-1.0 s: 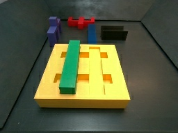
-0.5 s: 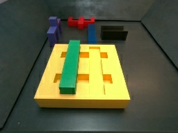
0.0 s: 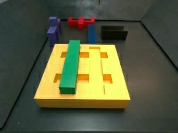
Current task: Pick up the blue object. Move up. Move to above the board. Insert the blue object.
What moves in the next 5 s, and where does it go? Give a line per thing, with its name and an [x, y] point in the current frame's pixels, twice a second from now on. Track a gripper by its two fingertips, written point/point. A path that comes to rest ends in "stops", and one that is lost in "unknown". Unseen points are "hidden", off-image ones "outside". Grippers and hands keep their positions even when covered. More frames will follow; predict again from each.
blue rectangular bar: [92, 34] [92, 34] [92, 34] [92, 34] [92, 34] [88, 34] [89, 33] [88, 34] [89, 34] [90, 24] hidden
robot gripper: [81, 5]/[100, 5] [85, 20]/[103, 21] [83, 26]/[101, 27] [81, 33]/[98, 33] [80, 35]/[97, 35] [83, 35]/[93, 35] [84, 34]/[94, 34] [83, 36]/[93, 36] [84, 35]/[94, 35] [85, 21]/[95, 22] outside

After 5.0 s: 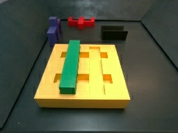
blue rectangular bar: hidden hidden hidden hidden [98, 3] [103, 34] [97, 53] [94, 58] [92, 64] [95, 67] [96, 66]
robot gripper: outside outside outside outside outside [92, 28]/[112, 29] [88, 49]/[105, 50] [86, 54]/[102, 55] [85, 60]/[100, 61] [87, 62]/[103, 64] [88, 62]/[103, 63]

